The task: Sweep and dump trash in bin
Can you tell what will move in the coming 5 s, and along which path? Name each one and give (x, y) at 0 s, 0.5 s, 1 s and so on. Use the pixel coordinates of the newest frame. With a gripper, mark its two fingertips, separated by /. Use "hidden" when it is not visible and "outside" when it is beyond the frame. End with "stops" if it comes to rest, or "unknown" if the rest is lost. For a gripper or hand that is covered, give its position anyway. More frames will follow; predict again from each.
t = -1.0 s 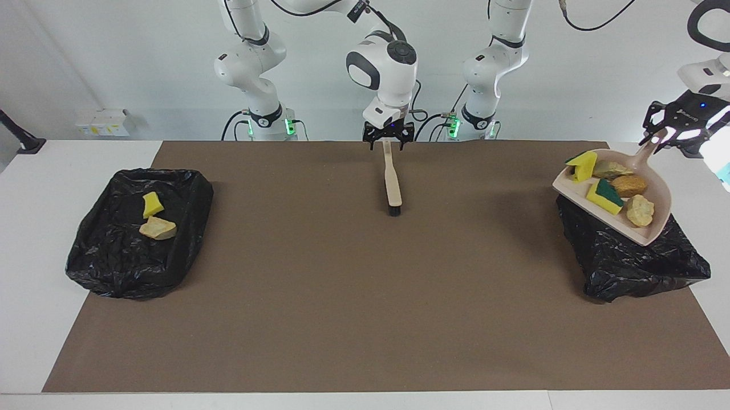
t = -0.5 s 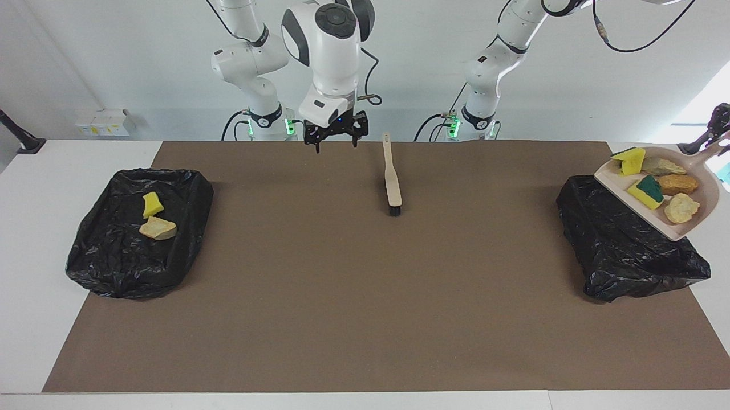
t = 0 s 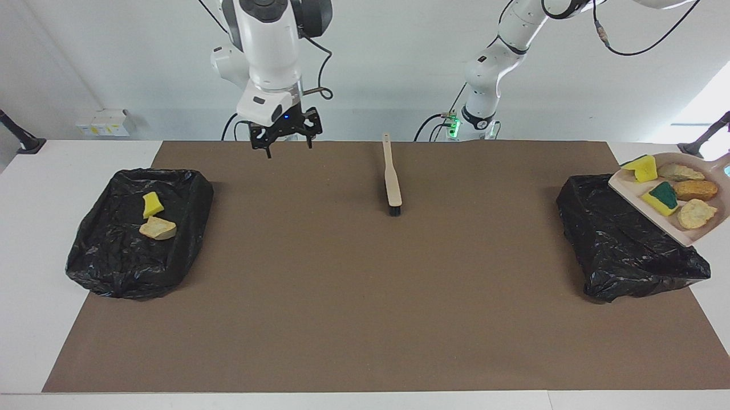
beige dustpan: (675, 196) (682, 204) (693, 207) (700, 205) (673, 203) (641, 207) (561, 223) (488, 237) (444, 267) (404, 282) (394, 284)
yellow sponge piece: (642, 169) (618, 184) (602, 192) (600, 190) (600, 190) hidden (600, 190) stops
green and yellow sponge: (660, 198) (633, 216) (612, 226) (606, 226) (606, 226) hidden (606, 226) stops
pale bread scrap: (681, 173) (651, 193) (625, 208) (613, 214) (613, 214) hidden (613, 214) stops
brown bread roll: (696, 189) (666, 212) (644, 229) (638, 233) (638, 233) hidden (638, 233) stops
bread chunk with striped crust: (696, 214) (656, 235) (626, 249) (617, 252) stops
robot's left gripper: outside outside outside outside outside (653, 151)/(669, 157) (554, 155)/(568, 159) (462, 187)/(473, 189) (408, 222)/(419, 223) (393, 227)/(404, 227) (386, 229)/(397, 230)
robot's right gripper: (248, 159)/(286, 150) (193, 161)/(235, 156) (172, 154)/(213, 155) stops

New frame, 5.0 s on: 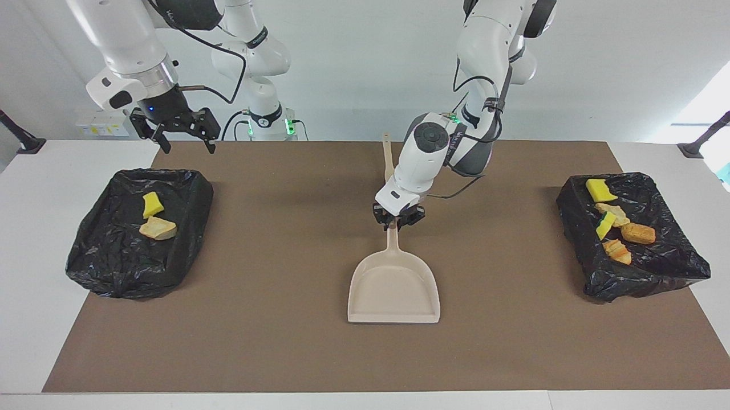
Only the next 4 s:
robot's left gripper: (386, 229)/(396, 230) (381, 231)/(405, 230) (402, 232)/(433, 229) (460, 216)/(492, 212) (516, 197)/(549, 196) (545, 175)/(583, 174) (555, 142)/(596, 143) (562, 138)/(601, 139) (564, 138)/(604, 139)

